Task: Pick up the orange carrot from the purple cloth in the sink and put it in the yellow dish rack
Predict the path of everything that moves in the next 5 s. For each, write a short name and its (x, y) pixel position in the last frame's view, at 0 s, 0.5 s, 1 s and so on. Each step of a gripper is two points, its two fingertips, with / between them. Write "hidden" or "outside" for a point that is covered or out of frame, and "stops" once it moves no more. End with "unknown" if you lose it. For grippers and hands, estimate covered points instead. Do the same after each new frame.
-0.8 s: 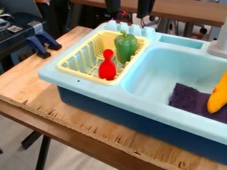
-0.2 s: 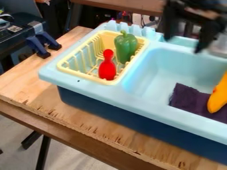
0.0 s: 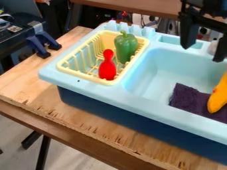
orange toy carrot: (221, 93) (221, 93) (223, 97) (223, 96) (221, 94) (186, 48) (137, 16) (82, 12) (87, 34) (92, 55) (95, 57)
black robot gripper: (186, 49)/(217, 62) (189, 81)/(218, 94) (199, 92)/(225, 104) (208, 94)/(226, 105) (212, 95)/(226, 104) (177, 49)/(193, 57) (129, 15)/(145, 22) (75, 10)/(90, 16) (77, 39)/(90, 44) (81, 62)/(93, 66) (81, 64)/(100, 70)

